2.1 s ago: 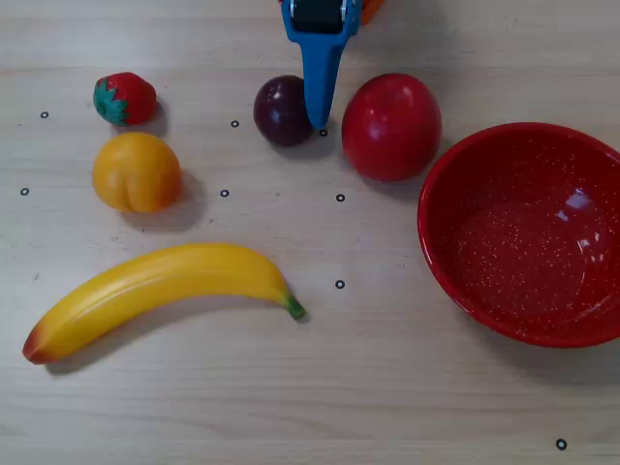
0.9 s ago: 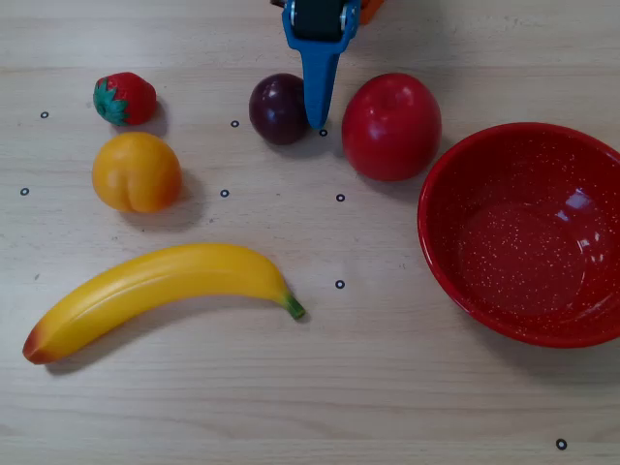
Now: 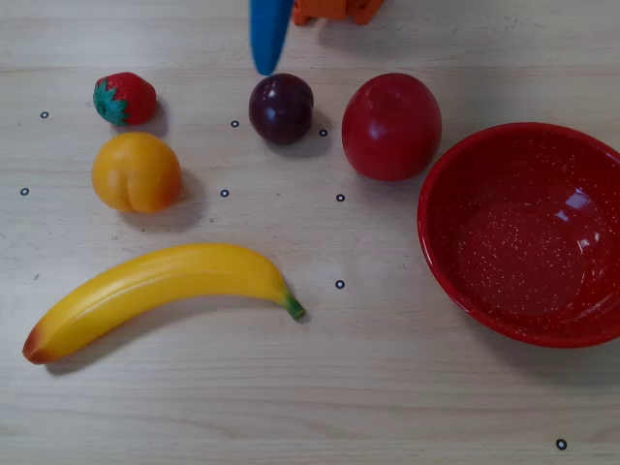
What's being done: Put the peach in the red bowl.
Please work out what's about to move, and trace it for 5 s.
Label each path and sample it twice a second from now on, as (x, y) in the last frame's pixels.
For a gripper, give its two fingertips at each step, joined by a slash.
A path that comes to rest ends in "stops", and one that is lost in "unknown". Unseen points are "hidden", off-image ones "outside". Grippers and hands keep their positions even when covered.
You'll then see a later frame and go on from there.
blue robot gripper: (264, 73)/(267, 67) (199, 121)/(207, 95) (134, 169)/(146, 123) (114, 203)/(125, 139) (124, 227)/(131, 148) (130, 244)/(134, 155) (131, 248)/(134, 158) (133, 247)/(134, 158) (137, 239)/(133, 158) (136, 231)/(130, 157) (134, 231)/(128, 158)

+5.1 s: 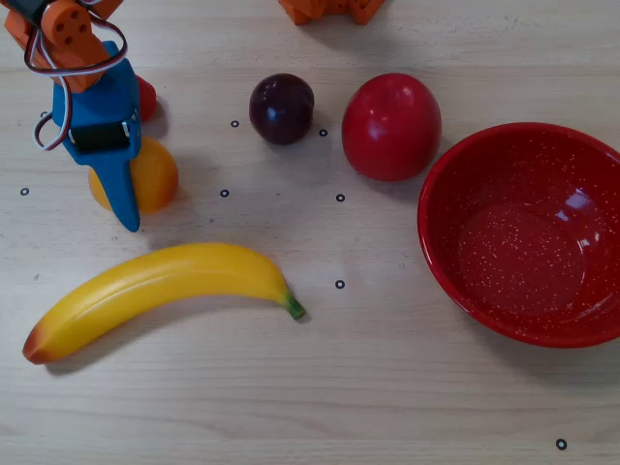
yellow-orange peach: (134, 175) (143, 161) (153, 146) (215, 120) (484, 49) (555, 118) (532, 225) (531, 231) stops
blue robot gripper: (134, 231)/(128, 158) (142, 220)/(142, 148) (151, 210)/(157, 137) (218, 185)/(219, 116) (518, 104)/(469, 50) (596, 176)/(527, 112) (566, 281)/(499, 201) (587, 226)/(519, 165) (579, 172)/(517, 130) (456, 125)/(424, 101) (332, 78)/(331, 73)

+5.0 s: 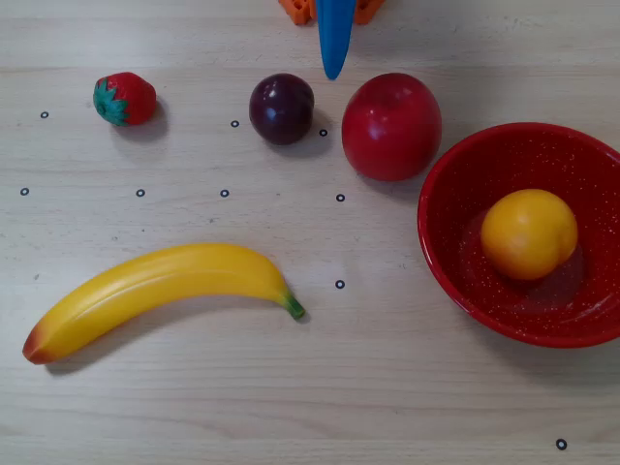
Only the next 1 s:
blue robot gripper: (332, 78)/(331, 73) (336, 99)/(335, 93) (340, 119)/(339, 113)

